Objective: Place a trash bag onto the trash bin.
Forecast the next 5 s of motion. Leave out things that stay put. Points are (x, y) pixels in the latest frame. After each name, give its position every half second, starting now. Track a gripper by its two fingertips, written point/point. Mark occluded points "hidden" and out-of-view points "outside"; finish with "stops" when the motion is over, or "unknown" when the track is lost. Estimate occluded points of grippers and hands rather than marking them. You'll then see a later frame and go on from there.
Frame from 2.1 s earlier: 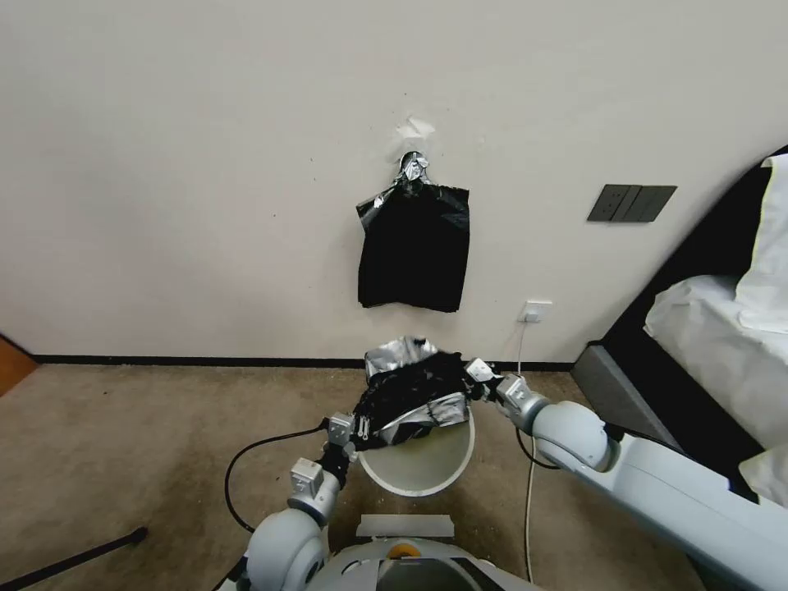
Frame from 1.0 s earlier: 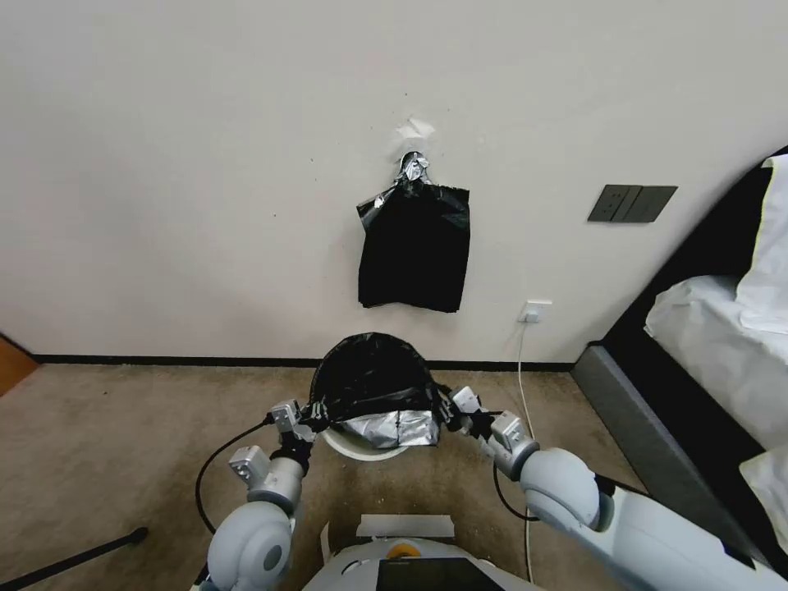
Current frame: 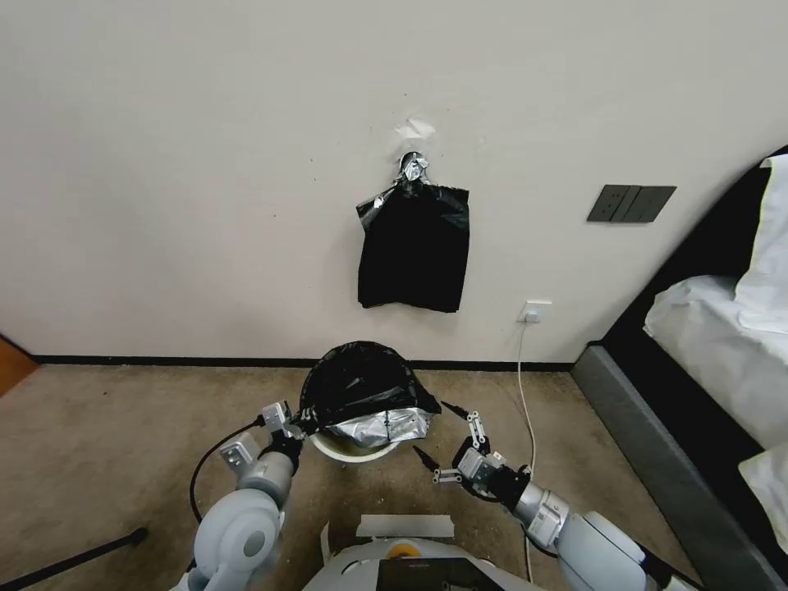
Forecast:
black and silver trash bag: (368, 395) (372, 393) (372, 392) (367, 401) (370, 414) (377, 417) (369, 406) (378, 413) (403, 426) (420, 435) (425, 438)
white round trash bin: (362, 403) (366, 405) (368, 405) (366, 405) (369, 413) (377, 417) (369, 406) (378, 413) (403, 426) (420, 435) (425, 438)
robot's left gripper: (315, 400)/(316, 399) (321, 401)/(322, 401) (322, 399)/(323, 398) (318, 399)/(319, 399) (325, 412)/(326, 411) (332, 420)/(333, 420) (315, 402)/(316, 402) (331, 406)/(332, 406) (360, 410)/(361, 410) (369, 412)/(369, 412) (376, 414)/(377, 414)
robot's right gripper: (441, 402)/(414, 445) (428, 405)/(415, 424) (416, 416)/(416, 416) (396, 468)/(395, 468) (388, 482)/(388, 483) (403, 477)/(403, 477) (414, 469)/(405, 489) (422, 436)/(404, 457) (412, 411)/(411, 411) (409, 427)/(409, 427) (408, 420)/(408, 420)

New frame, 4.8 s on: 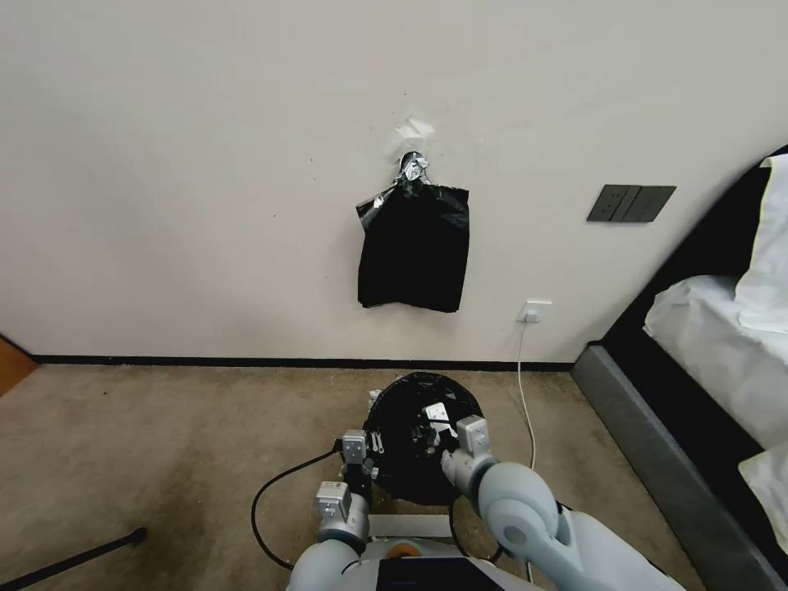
black and silver trash bag: (424, 438) (426, 438) (429, 440) (431, 444) (431, 446) (432, 447) (432, 447) (432, 449) (427, 450) (416, 448) (404, 446)
white round trash bin: (424, 438) (426, 438) (429, 440) (431, 444) (431, 446) (432, 447) (432, 447) (432, 449) (427, 450) (416, 448) (404, 446)
robot's left gripper: (375, 415)/(376, 415) (377, 414)/(378, 414) (379, 415)/(379, 415) (382, 417)/(383, 417) (383, 419)/(383, 419) (383, 418)/(384, 418) (384, 419)/(385, 419) (384, 420)/(385, 420) (385, 427)/(385, 427) (371, 433)/(371, 433) (360, 439)/(361, 438)
robot's right gripper: (405, 419)/(405, 419) (414, 420)/(413, 420) (415, 425)/(414, 425) (413, 427)/(413, 427) (414, 426)/(414, 426) (414, 427)/(413, 427) (413, 426)/(413, 426) (413, 426)/(413, 426) (415, 428)/(407, 432) (434, 424)/(406, 438) (440, 429)/(402, 449)

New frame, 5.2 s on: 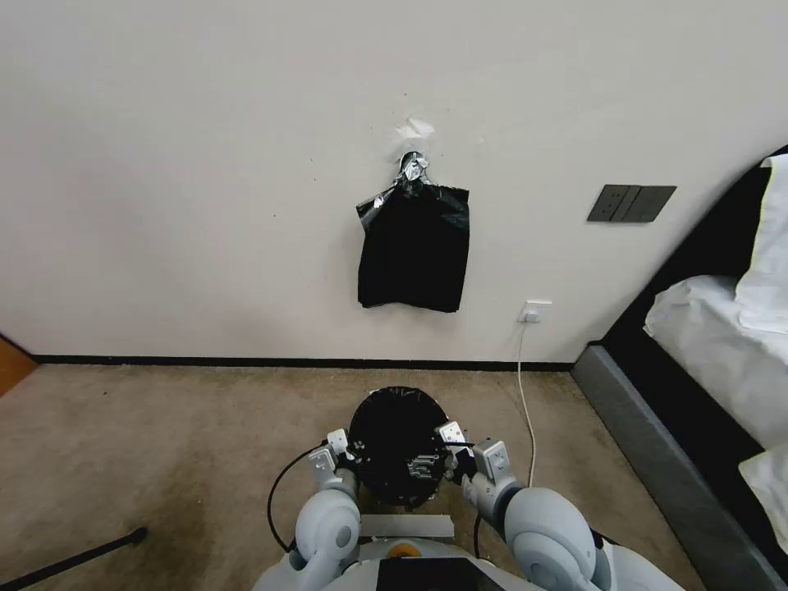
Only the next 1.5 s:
robot's left gripper: (358, 439)/(359, 439) (348, 438)/(369, 431) (297, 393)/(341, 394) (273, 414)/(322, 415)
robot's right gripper: (440, 428)/(402, 448) (449, 417)/(411, 433) (498, 399)/(458, 409) (537, 413)/(490, 412)

